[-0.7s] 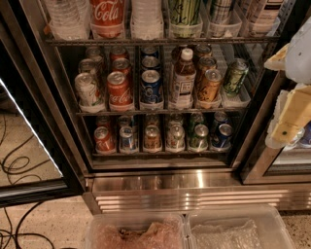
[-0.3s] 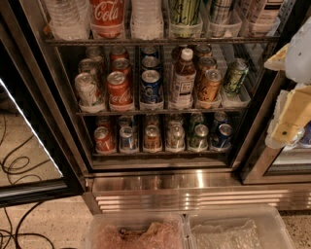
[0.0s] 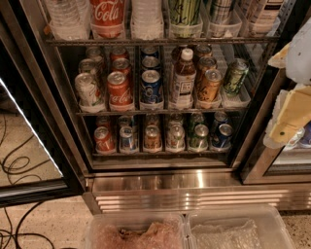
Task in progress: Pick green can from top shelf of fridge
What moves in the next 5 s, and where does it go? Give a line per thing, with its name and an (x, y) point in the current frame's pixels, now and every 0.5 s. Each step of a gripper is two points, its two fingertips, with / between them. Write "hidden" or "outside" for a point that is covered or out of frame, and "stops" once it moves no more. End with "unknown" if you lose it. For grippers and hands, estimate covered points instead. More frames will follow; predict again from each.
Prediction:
yellow two-finger gripper: (270, 145)/(269, 63) (260, 141)/(279, 59) (260, 136)/(290, 71) (260, 125)/(296, 84) (258, 117)/(294, 85) (250, 88)/(285, 71) (247, 75)/(281, 64) (246, 72)/(281, 62) stops

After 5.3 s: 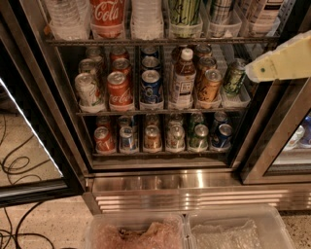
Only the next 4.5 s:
yellow two-finger gripper: (246, 72)/(281, 62) (246, 72)/(281, 62) (248, 73)/(282, 62) (250, 74)/(285, 63) (253, 75)/(287, 63) (266, 66)/(298, 53) (285, 64)/(309, 51) (278, 55)/(306, 41) (264, 33)/(294, 17) (249, 32)/(281, 13)

